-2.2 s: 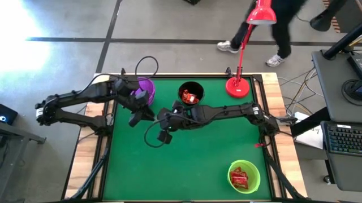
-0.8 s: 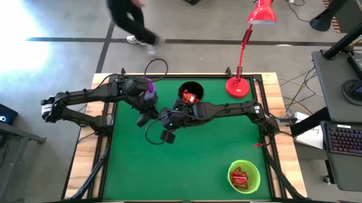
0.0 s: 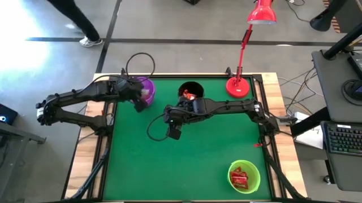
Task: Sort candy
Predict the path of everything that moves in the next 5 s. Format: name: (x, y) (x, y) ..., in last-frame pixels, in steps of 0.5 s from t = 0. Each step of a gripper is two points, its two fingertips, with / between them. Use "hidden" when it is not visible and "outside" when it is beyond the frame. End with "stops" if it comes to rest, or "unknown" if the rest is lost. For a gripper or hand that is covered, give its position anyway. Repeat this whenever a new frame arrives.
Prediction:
robot's left gripper: (143, 92)/(143, 92) (135, 86)/(135, 86) (134, 86)/(137, 90) (137, 90)/(140, 94) (137, 98)/(137, 99) (140, 106)/(140, 106) (127, 103)/(127, 103) (119, 105)/(119, 105) (122, 109)/(122, 109) stops
robot's right gripper: (171, 121)/(173, 116) (172, 121)/(173, 116) (172, 121)/(173, 116) (180, 121)/(181, 117) (183, 118)/(183, 118) (184, 117)/(184, 117) (201, 114)/(201, 114) (220, 115)/(220, 115) (227, 145)/(227, 145) (226, 141)/(226, 141) (226, 137)/(226, 137)

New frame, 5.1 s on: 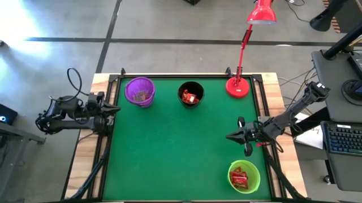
robot's left gripper: (121, 109)/(121, 109) (121, 109)/(121, 109) (121, 109)/(121, 109) (121, 109)/(121, 109) (121, 109)/(121, 109) (121, 109)/(121, 109) (121, 109)/(121, 109) (121, 109)/(121, 109) (121, 108)/(121, 108) (129, 107)/(129, 107) (138, 111)/(138, 111)
robot's right gripper: (226, 137)/(226, 137) (226, 138)/(226, 138) (226, 133)/(226, 133) (232, 132)/(232, 132) (245, 144)/(245, 144) (261, 163)/(261, 163) (240, 150)/(240, 150) stops

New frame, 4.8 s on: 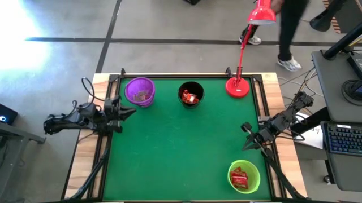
robot's left gripper: (137, 110)/(137, 110) (138, 110)/(138, 110) (142, 113)/(142, 113) (145, 120)/(145, 120) (147, 122)/(147, 122) (147, 121)/(147, 121) (144, 118)/(144, 118) stops

